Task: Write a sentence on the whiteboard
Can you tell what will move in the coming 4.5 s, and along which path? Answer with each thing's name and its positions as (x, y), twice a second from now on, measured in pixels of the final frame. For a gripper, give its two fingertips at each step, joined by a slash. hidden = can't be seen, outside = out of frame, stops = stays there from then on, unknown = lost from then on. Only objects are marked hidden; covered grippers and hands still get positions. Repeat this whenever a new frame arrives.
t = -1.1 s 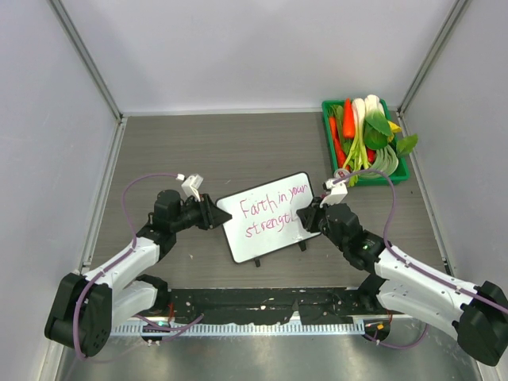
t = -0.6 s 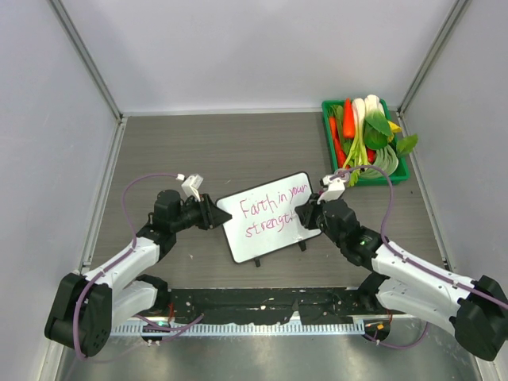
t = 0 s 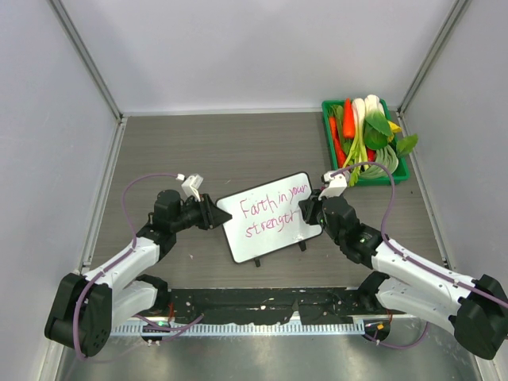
white marker pen: (312, 200) (314, 203) (315, 205) (318, 204) (321, 204) (319, 204) (325, 210) (318, 230) (313, 253) (311, 260)
robot's left gripper: (226, 215)/(230, 215) (226, 215)/(230, 215) (226, 215)/(230, 215) (226, 215)/(230, 215) (226, 215)/(230, 215) (226, 215)/(230, 215) (219, 214)/(232, 216) (205, 202)/(225, 204) (198, 191)/(219, 193) (200, 193)/(220, 192)
robot's right gripper: (302, 203)/(305, 202) (303, 207)/(306, 207) (304, 210)/(307, 209) (307, 208)/(310, 208) (310, 208)/(313, 208) (308, 208)/(311, 208) (313, 214)/(317, 214) (309, 234)/(312, 234) (300, 252)/(315, 259) (298, 237)/(317, 244)

